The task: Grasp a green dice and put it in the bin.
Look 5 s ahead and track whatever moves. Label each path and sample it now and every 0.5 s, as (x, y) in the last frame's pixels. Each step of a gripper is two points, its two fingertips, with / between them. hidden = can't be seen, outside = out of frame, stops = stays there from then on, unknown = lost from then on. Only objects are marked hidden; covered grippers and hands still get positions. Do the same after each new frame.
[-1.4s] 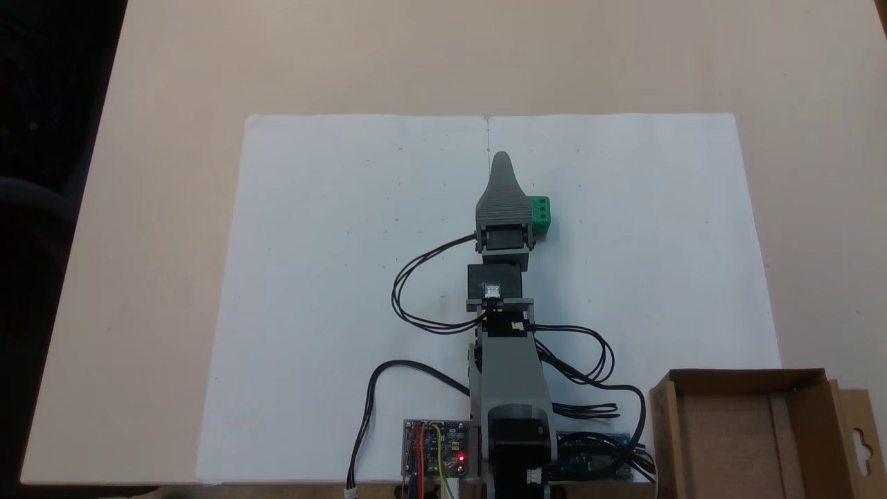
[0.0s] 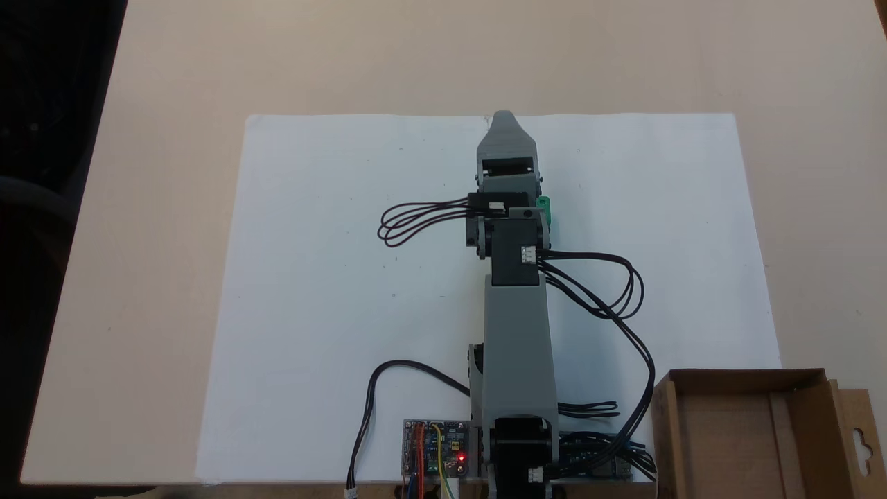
gripper: (503, 116)/(501, 169) (506, 187)/(504, 236) (523, 172)/(518, 218) (520, 185)/(516, 226) (524, 183)/(519, 223) (532, 189)/(525, 227) (540, 194)/(531, 230) (536, 194)/(530, 231) (534, 200)/(529, 235) (531, 213)/(529, 237) (540, 202)/(537, 222)

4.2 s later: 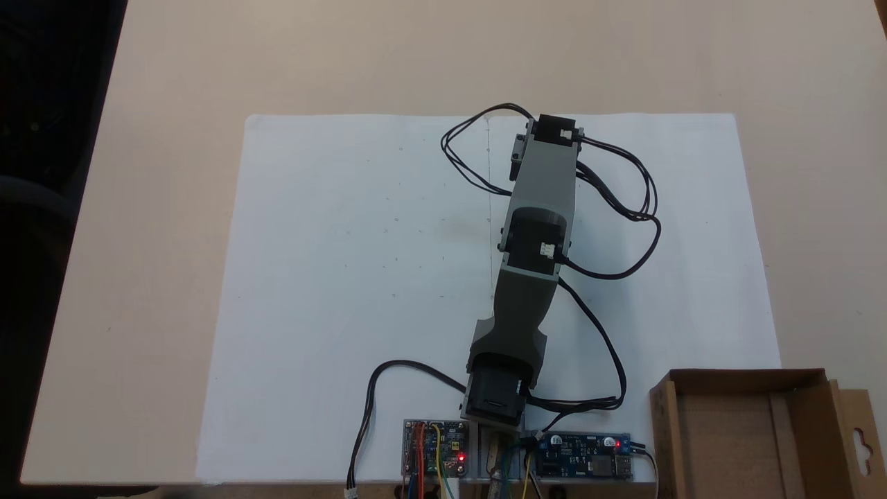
gripper: (533, 202)/(529, 236) (533, 217)/(530, 236) (575, 170)/(567, 191) (711, 185)/(688, 202) (800, 319)/(765, 321) (801, 400)/(766, 394) (817, 412)/(755, 402) (878, 305)/(814, 314) (676, 78)/(642, 123) (521, 147)/(511, 192) (515, 195)/(506, 234)

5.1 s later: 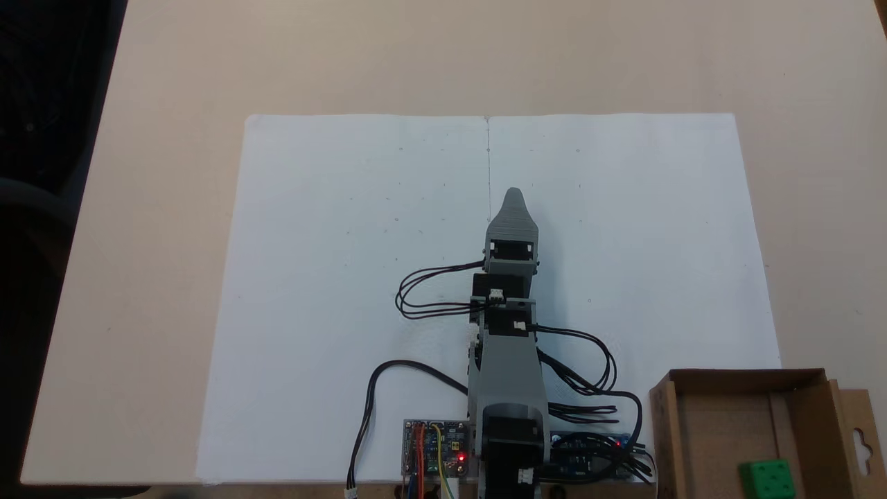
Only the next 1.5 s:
gripper: (514, 195)/(506, 233) (512, 176)/(505, 208) (514, 162)/(507, 187) (515, 159)/(508, 179)

